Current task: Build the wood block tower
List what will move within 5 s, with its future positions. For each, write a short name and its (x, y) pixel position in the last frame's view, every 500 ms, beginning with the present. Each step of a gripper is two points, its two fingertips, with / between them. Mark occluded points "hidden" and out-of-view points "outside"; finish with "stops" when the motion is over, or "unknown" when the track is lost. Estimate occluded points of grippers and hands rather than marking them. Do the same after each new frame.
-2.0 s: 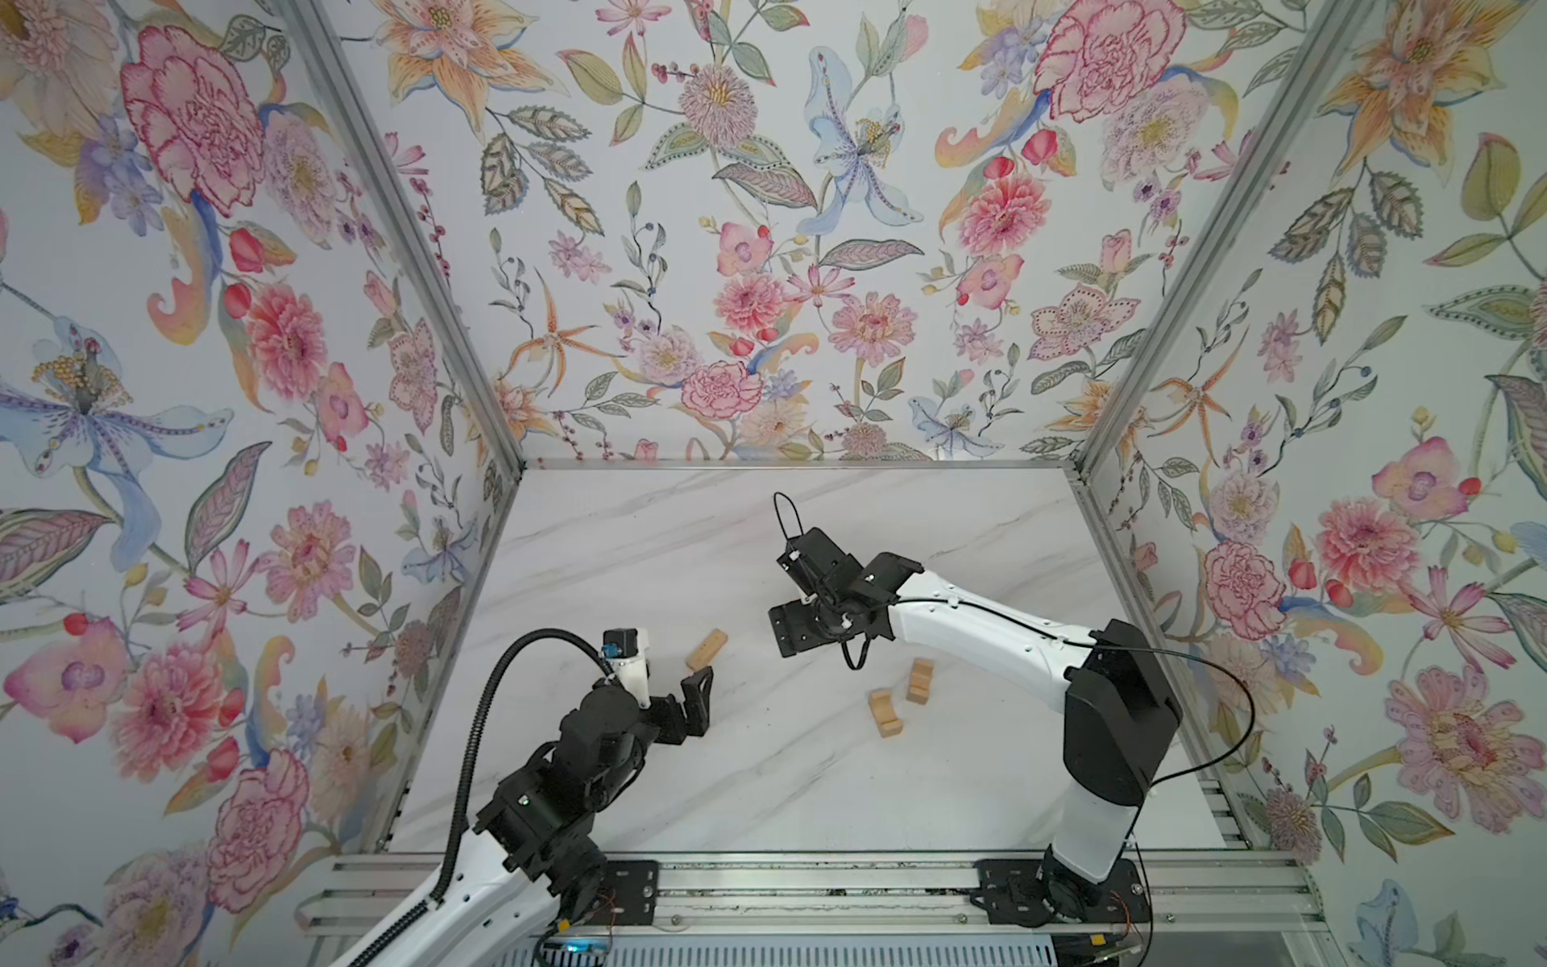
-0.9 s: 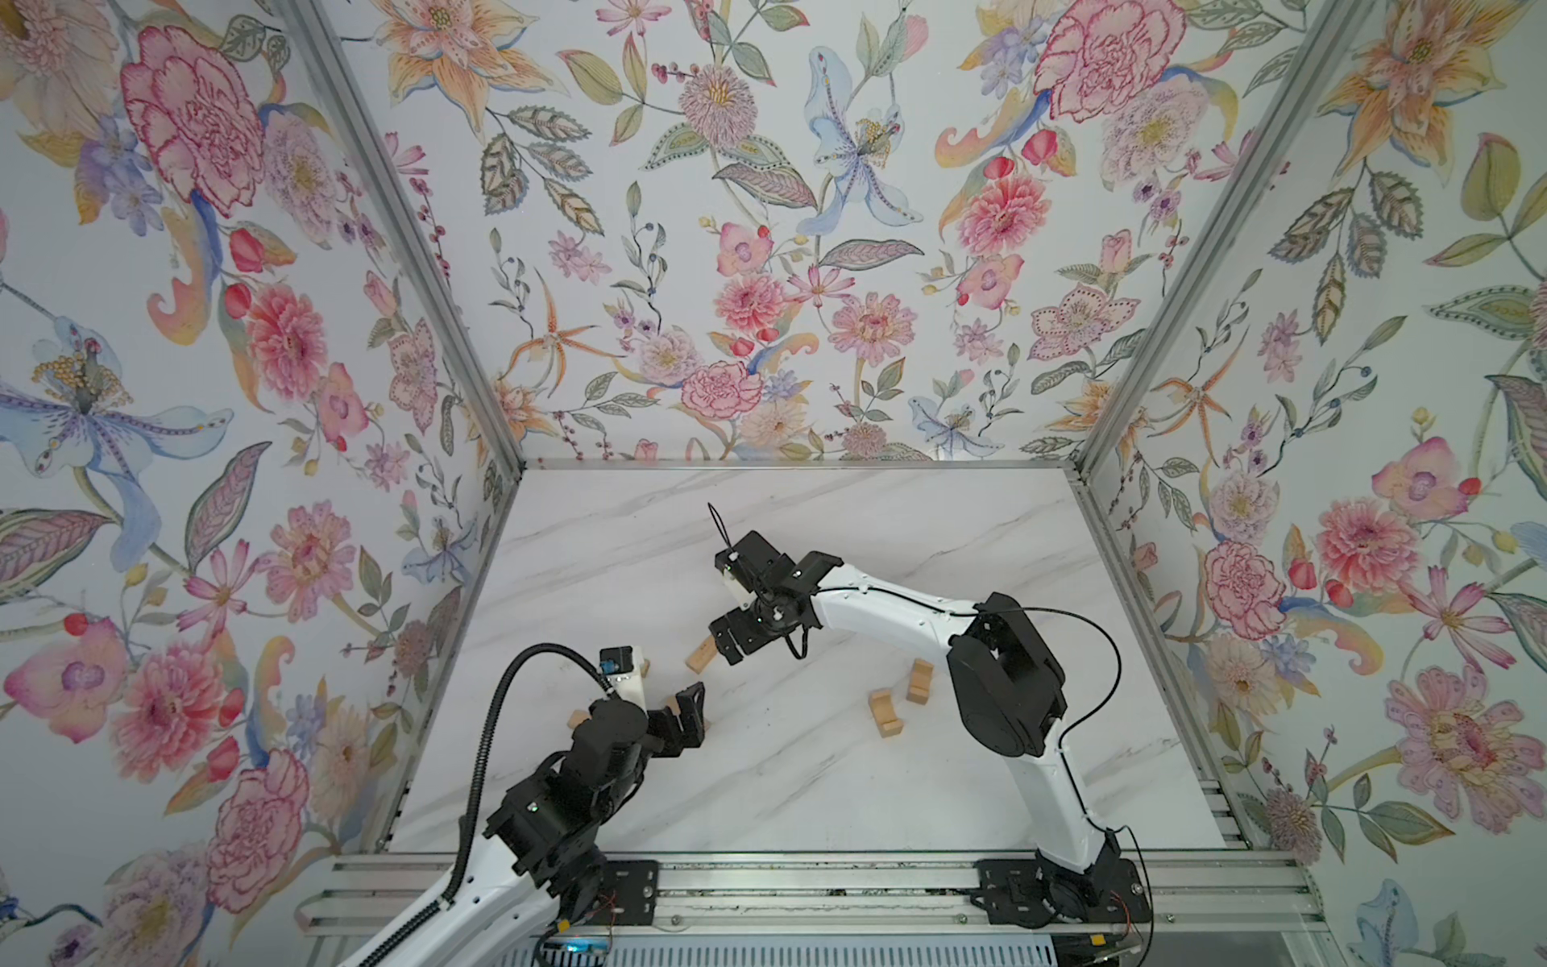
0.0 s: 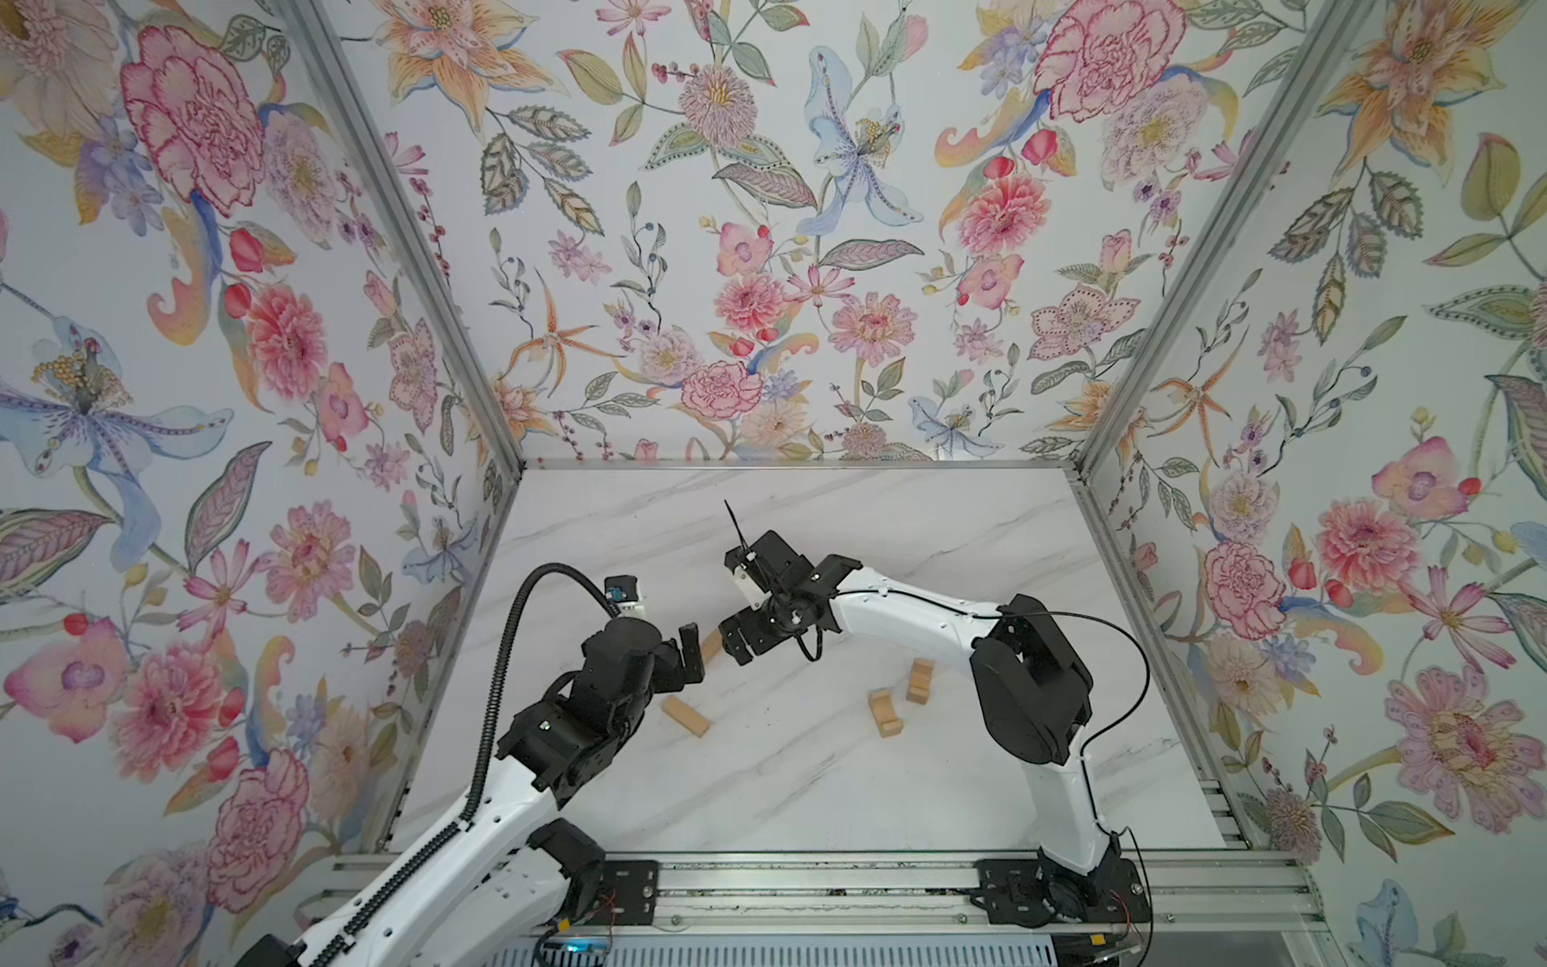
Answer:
robot's left gripper: (629, 635)/(695, 629) (588, 627)/(653, 611) (587, 648)/(647, 628) (589, 656)/(646, 633) stops
robot's right gripper: (725, 648)/(772, 620) (706, 654)/(750, 627) (690, 655)/(732, 628) (685, 665)/(727, 636) (685, 665)/(726, 635) (682, 664)/(724, 632) (685, 666)/(724, 632) (687, 667)/(724, 632) (688, 667)/(724, 632) (694, 663)/(726, 634) (719, 652)/(754, 628)

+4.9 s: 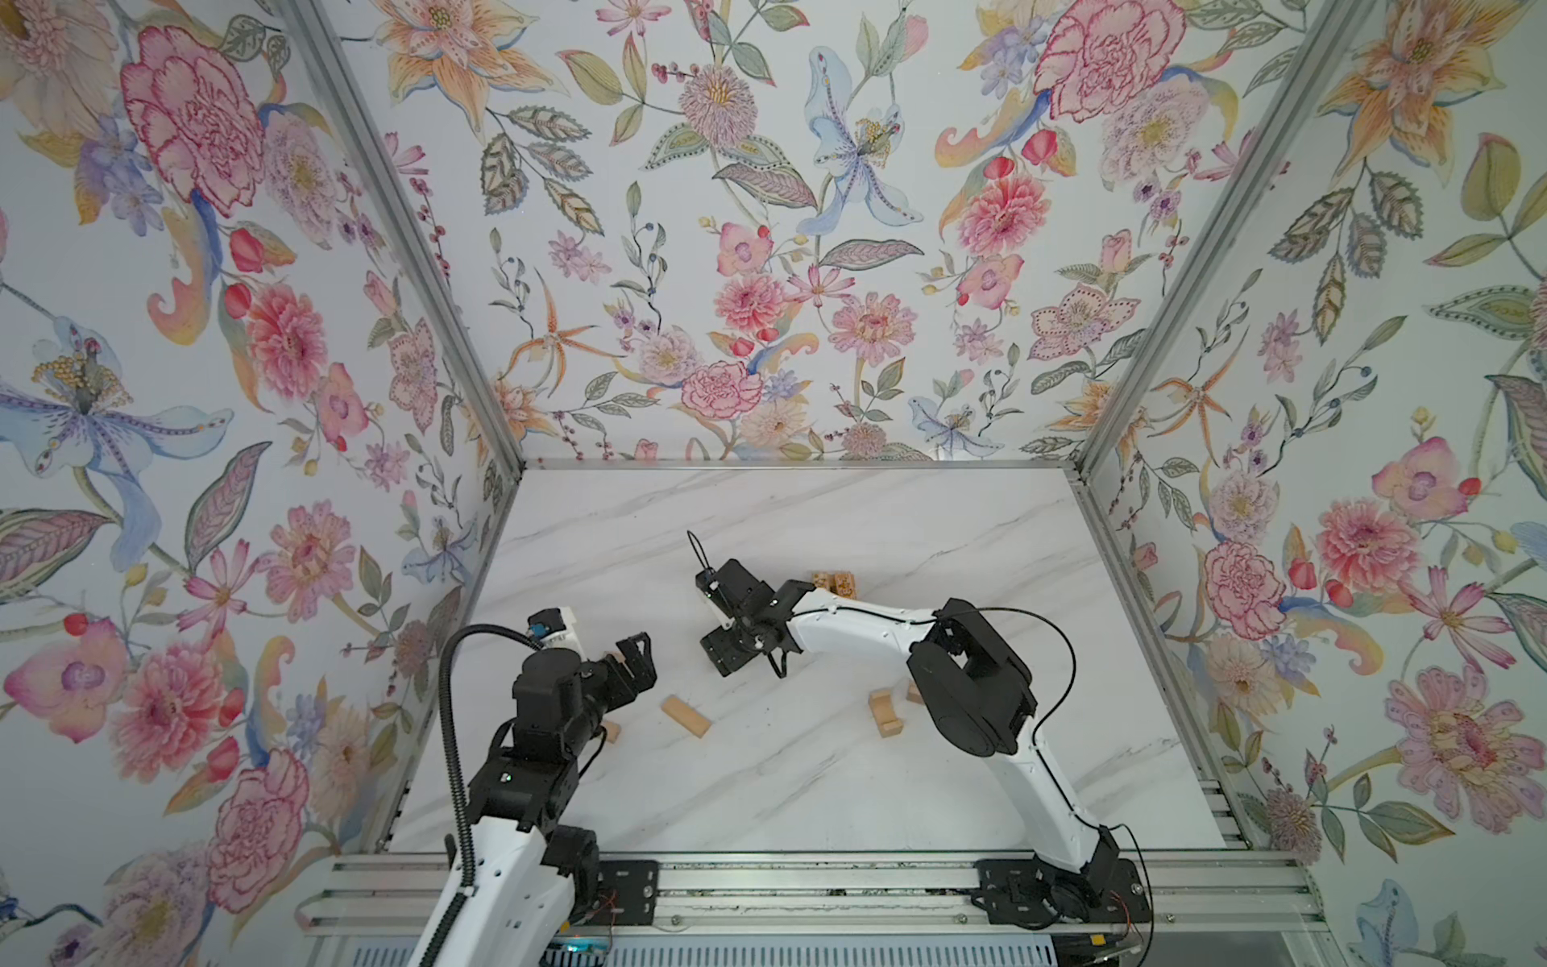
robot's left gripper: (593, 662)/(647, 637) (599, 658)/(653, 636) (635, 651)/(687, 641) (696, 650)/(752, 659) (722, 649)/(779, 663) (739, 652)/(796, 670) stops
robot's right gripper: (712, 656)/(746, 631) (741, 632)/(778, 613) (761, 593)/(801, 577) (782, 579)/(823, 566) (806, 572)/(849, 563) (811, 575)/(854, 568) (818, 577)/(859, 572) (816, 577)/(857, 573) stops

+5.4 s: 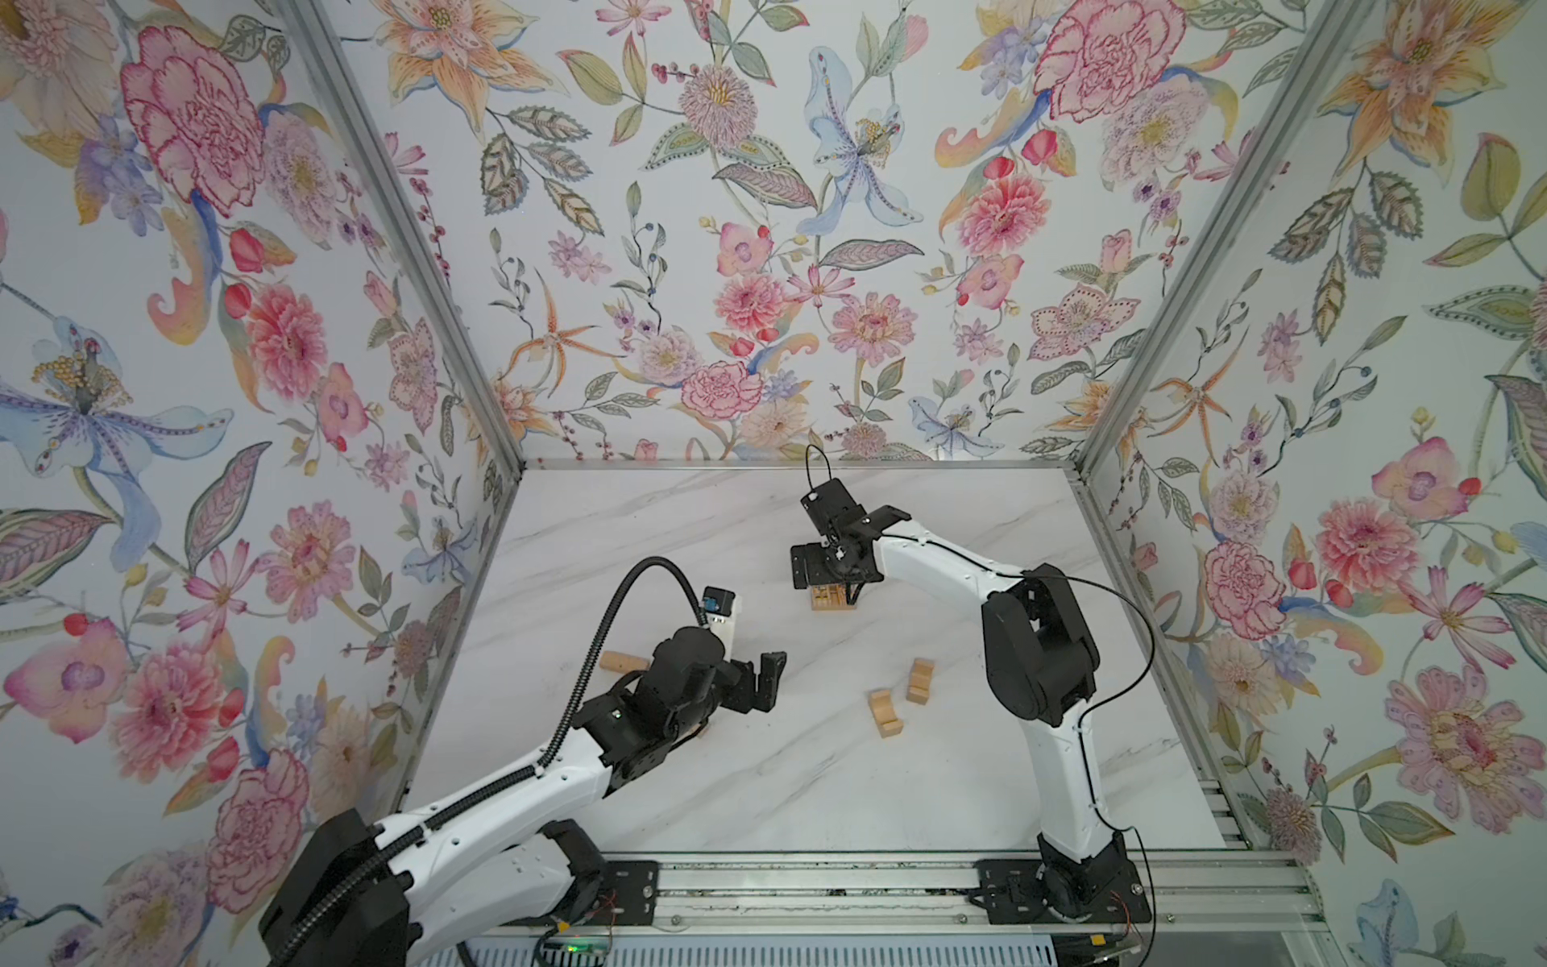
rectangular wood block: hidden hidden (686, 716) hidden hidden hidden (708, 689) (708, 689) (708, 689) hidden hidden
robot's left gripper: (727, 643)/(786, 658) (678, 696)/(738, 698) (668, 736)/(723, 729) (670, 734)/(728, 726) (704, 712)/(762, 706) (736, 694)/(792, 692) (677, 686)/(739, 680) (611, 722)/(670, 700) (591, 717)/(649, 687) stops
robot's right gripper: (799, 574)/(852, 570) (788, 586)/(847, 574) (824, 632)/(885, 618) (851, 636)/(911, 626) (863, 633)/(921, 627) (886, 633)/(945, 632) (858, 647)/(917, 640) (765, 669)/(816, 655) (716, 672)/(770, 658) (690, 688)/(747, 672) (684, 692)/(742, 675)

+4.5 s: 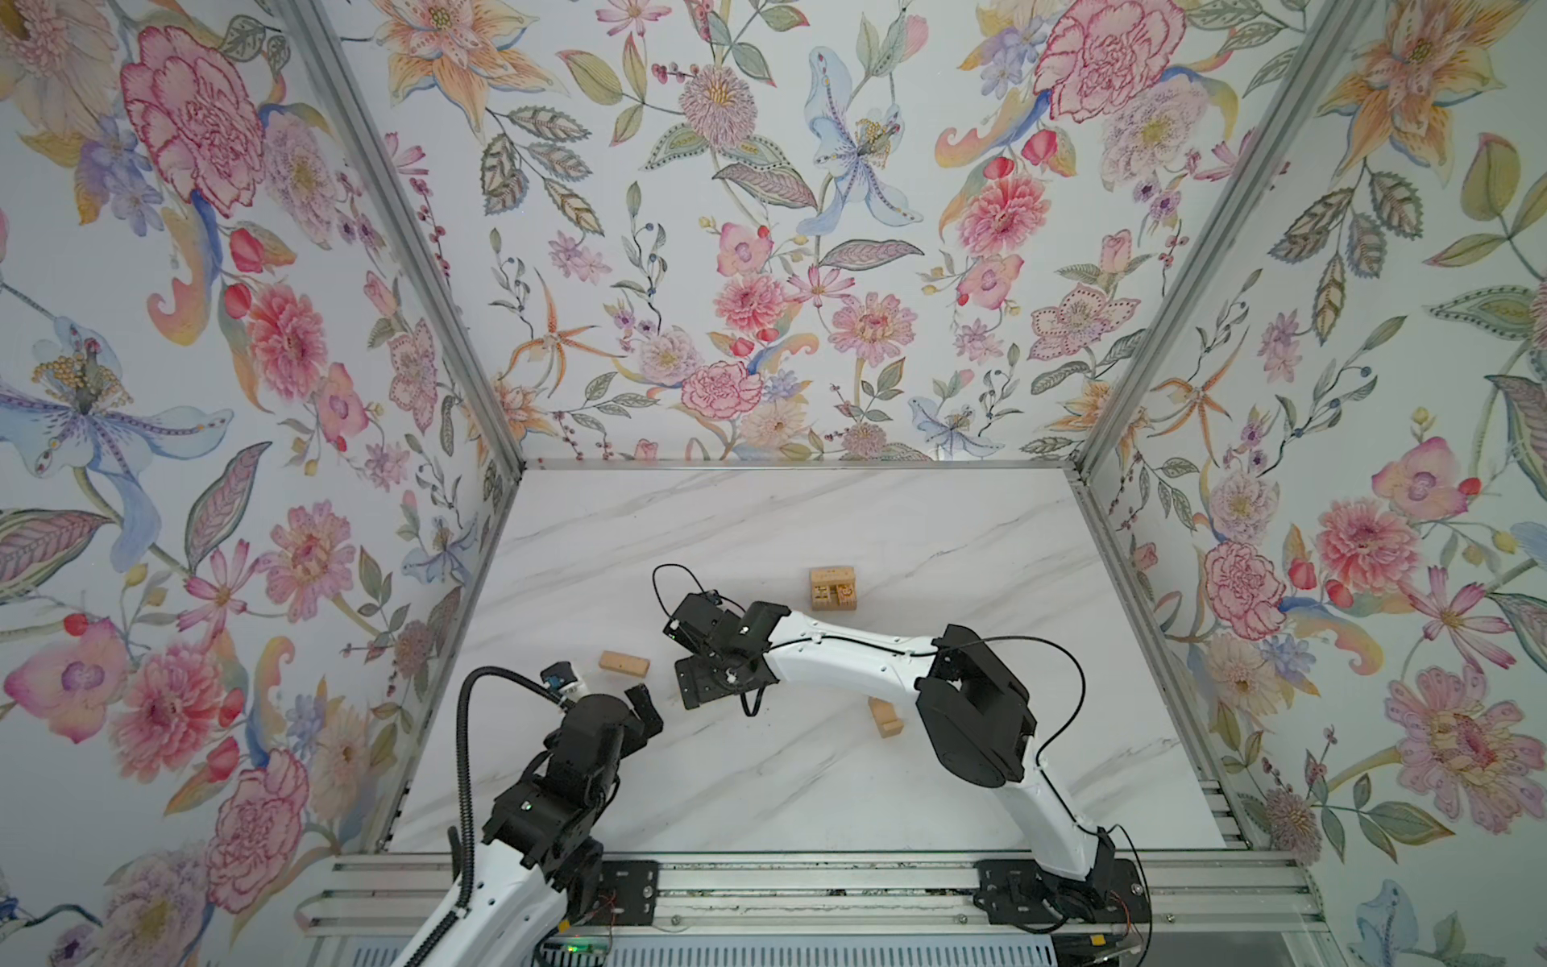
robot's left gripper: (587, 720)/(644, 689) (586, 726)/(641, 695) (586, 725)/(641, 693) (587, 724)/(642, 692) (586, 723)/(641, 690) (590, 720)/(644, 689) (599, 709)/(655, 682) (641, 676)/(700, 660) (660, 652)/(719, 639) stops
robot's right gripper: (690, 688)/(747, 672) (684, 692)/(742, 675) (683, 692)/(741, 677) (687, 693)/(738, 679) (690, 695)/(739, 680) (698, 688)/(740, 674) (748, 626)/(793, 617) (796, 610)/(839, 604) (813, 593)/(855, 590) stops

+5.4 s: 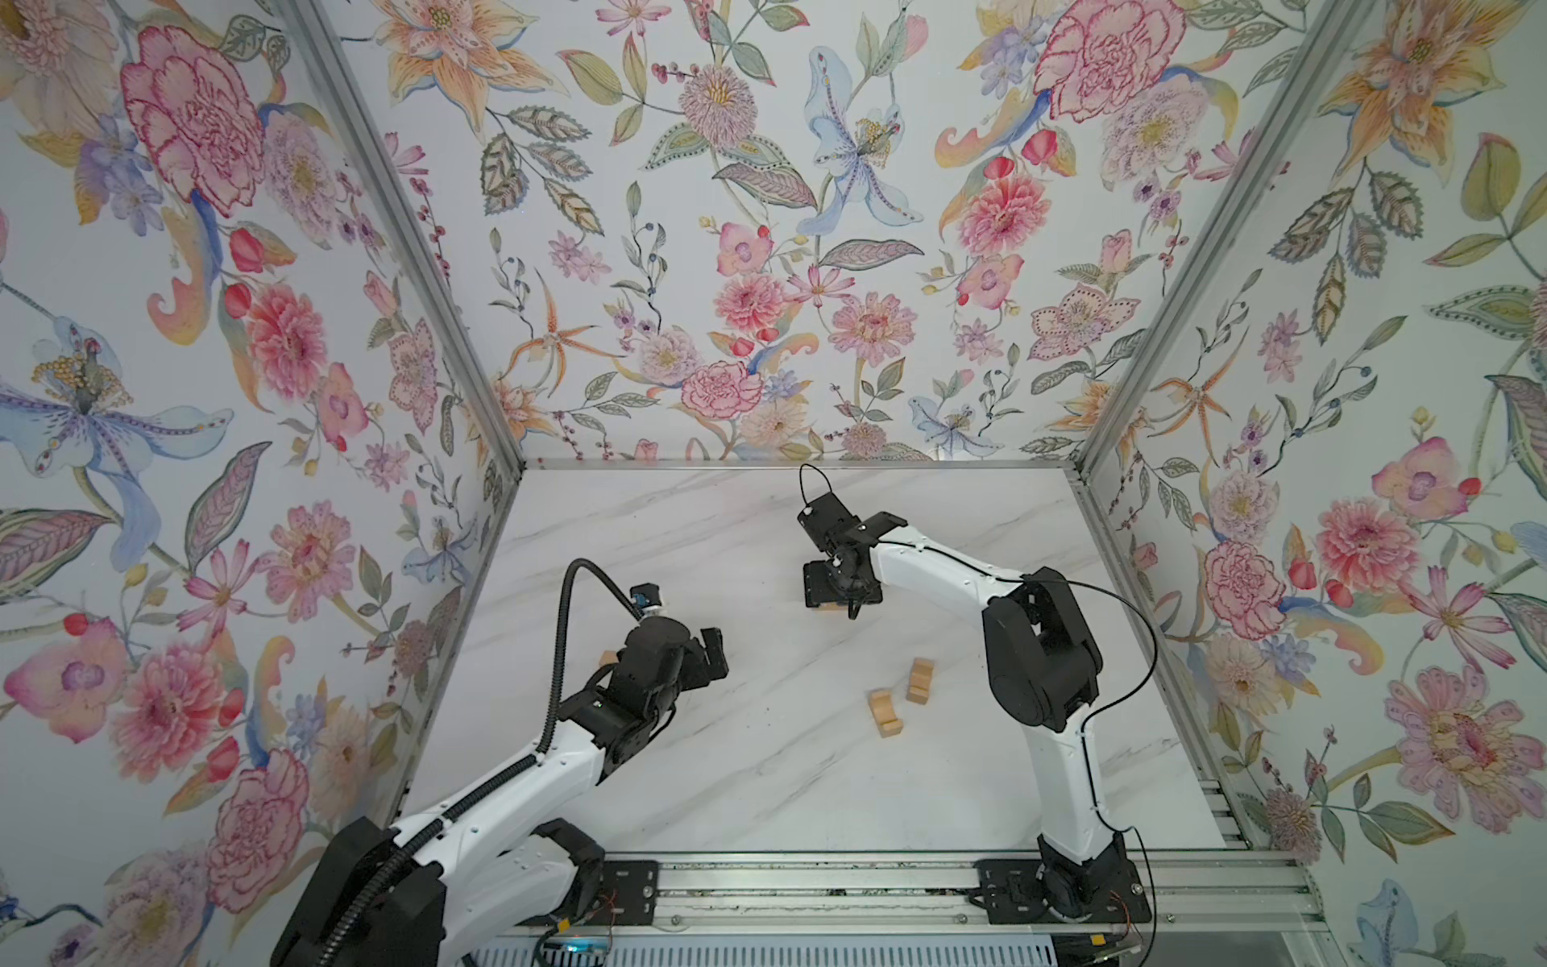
robot's left gripper: (663, 647)/(721, 634) (663, 647)/(721, 634) (661, 646)/(720, 633) (661, 645)/(719, 631) (658, 645)/(717, 631) (658, 644)/(717, 631) (657, 643)/(716, 630) (656, 642)/(715, 630) (661, 644)/(721, 634) (676, 670)/(736, 663) (665, 684)/(726, 676)
robot's right gripper: (814, 596)/(855, 594) (814, 597)/(856, 595) (822, 593)/(863, 592) (817, 594)/(858, 593) (814, 593)/(855, 592) (814, 592)/(855, 591) (809, 592)/(857, 590) (799, 596)/(853, 593) (820, 598)/(879, 594) (846, 631)/(908, 626) (814, 612)/(872, 607)

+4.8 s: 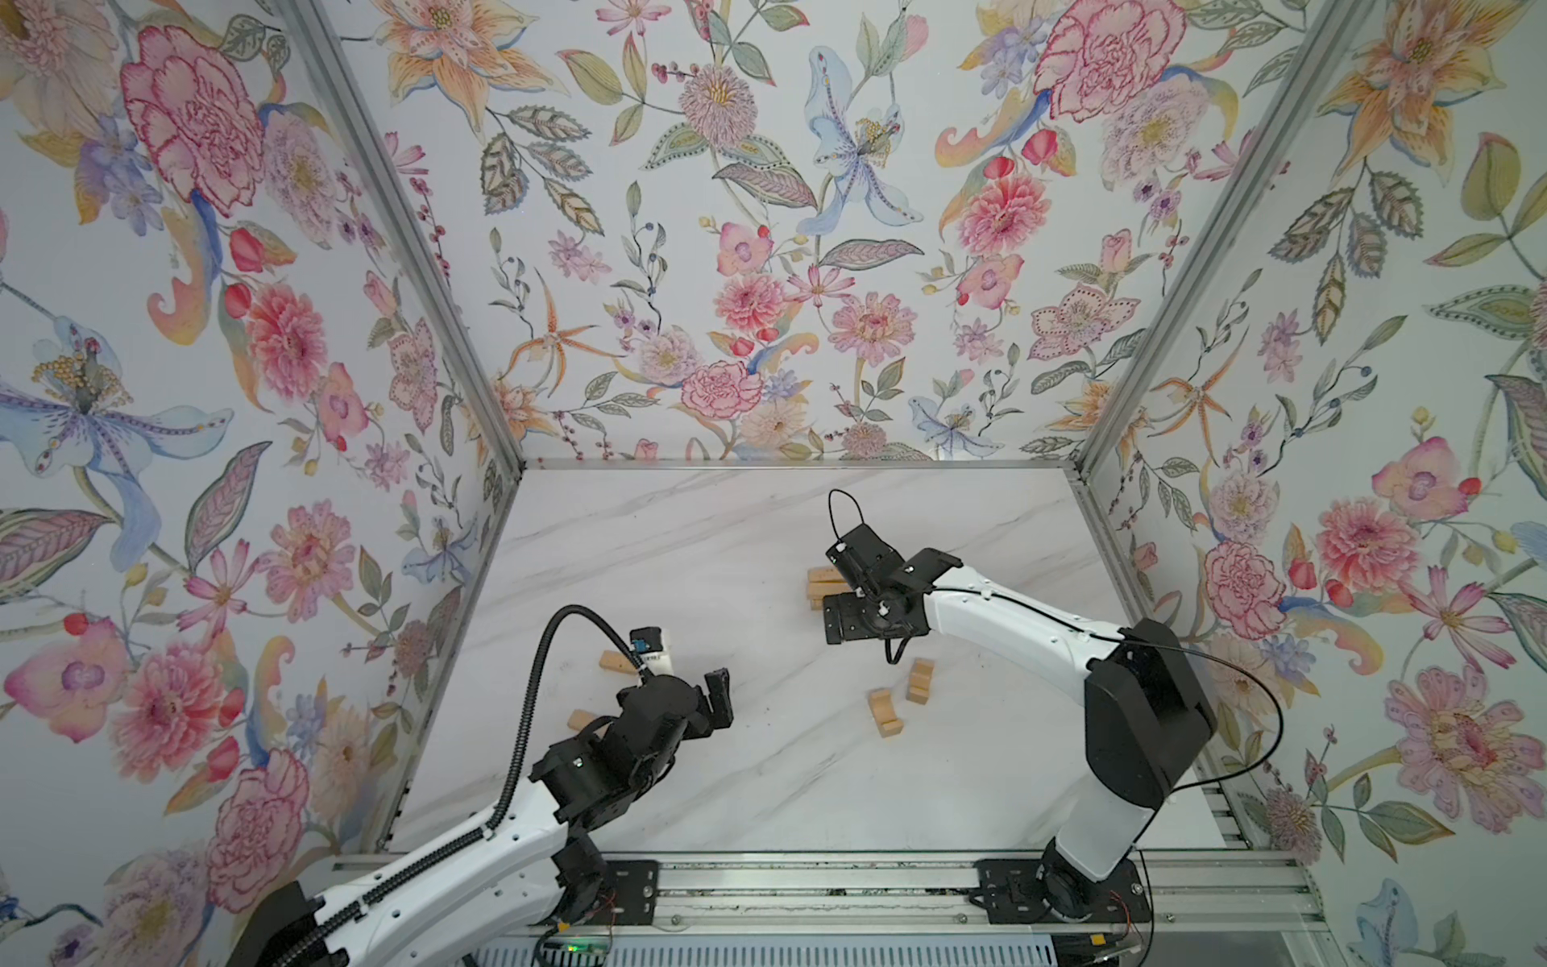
robot's left gripper: (667, 684)/(727, 675) (642, 666)/(702, 652) (645, 663)/(705, 652) stops
robot's right gripper: (833, 626)/(893, 621) (795, 594)/(852, 590) stops

